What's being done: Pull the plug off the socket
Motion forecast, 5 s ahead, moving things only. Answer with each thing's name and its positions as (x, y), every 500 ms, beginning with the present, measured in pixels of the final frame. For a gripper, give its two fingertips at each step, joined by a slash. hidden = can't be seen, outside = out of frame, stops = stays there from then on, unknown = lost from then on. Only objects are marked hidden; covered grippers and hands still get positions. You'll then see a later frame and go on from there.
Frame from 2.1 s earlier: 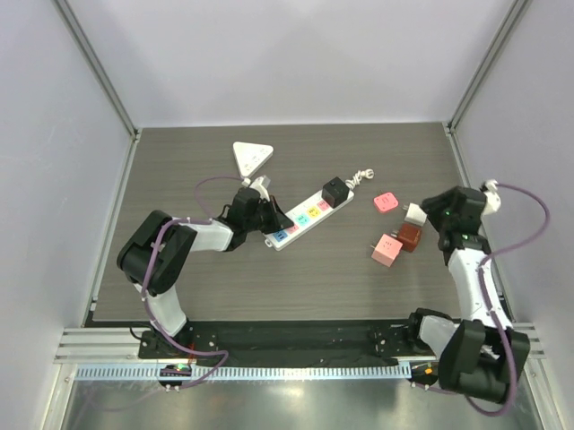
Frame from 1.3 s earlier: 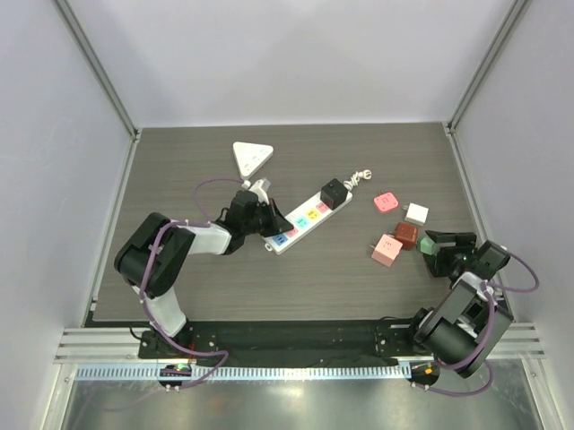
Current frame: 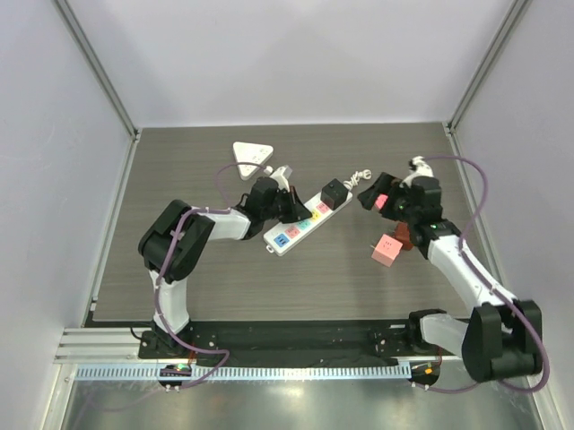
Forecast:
black cube plug: (334, 193) (334, 193) (334, 193) (334, 193) (334, 193) (334, 193) (336, 195) (337, 198) (337, 200) (333, 198) (328, 183)
robot's left gripper: (312, 215)/(312, 215) (315, 217)/(315, 217) (317, 216)/(317, 216) (320, 211)/(320, 211) (321, 211)/(322, 211) (322, 210)/(323, 210) stops
robot's right gripper: (360, 195)/(384, 204) (334, 190)/(361, 186) (327, 196)/(351, 187) (322, 203)/(344, 193) (325, 200)/(343, 193) (325, 200)/(344, 194) (327, 202)/(346, 197) (327, 203)/(347, 199) (327, 204)/(347, 201) (326, 208)/(347, 204) (317, 185)/(339, 182)

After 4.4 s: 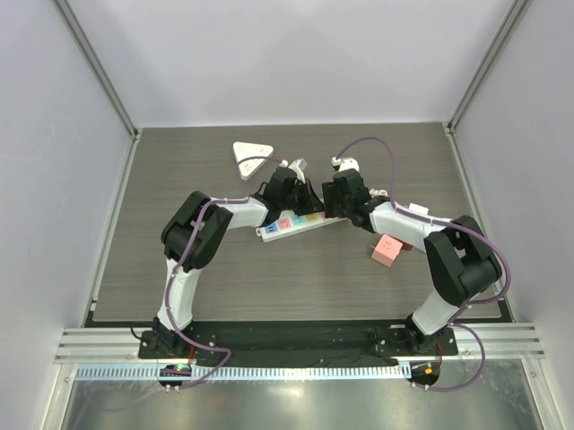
white power strip with coloured sockets: (305, 221) (306, 220) (303, 220) (300, 220) (298, 220) (298, 220) (298, 220) (298, 220) (298, 220) (298, 220) (290, 208)
black cube plug: (335, 202) (327, 187) (356, 179) (394, 172) (416, 171) (412, 176) (412, 181) (415, 177) stops
robot's left gripper: (326, 210)/(326, 210) (326, 207)/(326, 207) (321, 211)/(321, 211) (316, 212)/(317, 212) (315, 212)/(315, 212) (314, 212)/(314, 212) (310, 207)/(314, 207) (296, 211)/(305, 211) (284, 210)/(291, 209) (275, 213)/(283, 212) (250, 203)/(264, 200)
robot's right gripper: (327, 208)/(347, 204) (315, 189)/(335, 186) (356, 188)/(379, 190) (408, 173)/(419, 188) (412, 159)/(414, 176) (410, 169)/(410, 187) (408, 172)/(407, 193) (408, 169)/(414, 194) (356, 205)/(362, 208) (334, 235)/(341, 237) (307, 210)/(314, 213)

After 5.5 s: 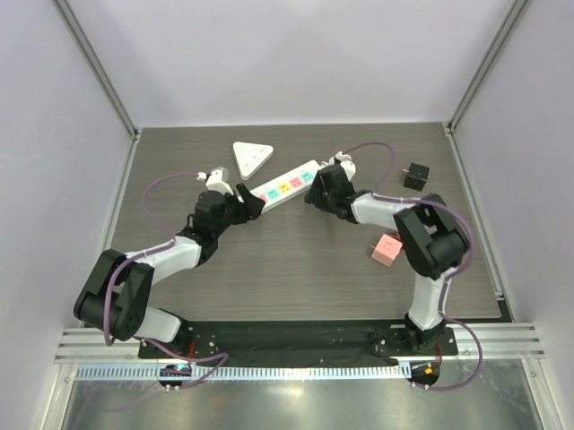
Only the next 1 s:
robot's left gripper: (247, 204)/(263, 201) (252, 232)/(273, 230) (242, 248)/(251, 252)
robot's right gripper: (306, 197)/(320, 203) (329, 239)/(354, 246) (340, 259)/(360, 270)

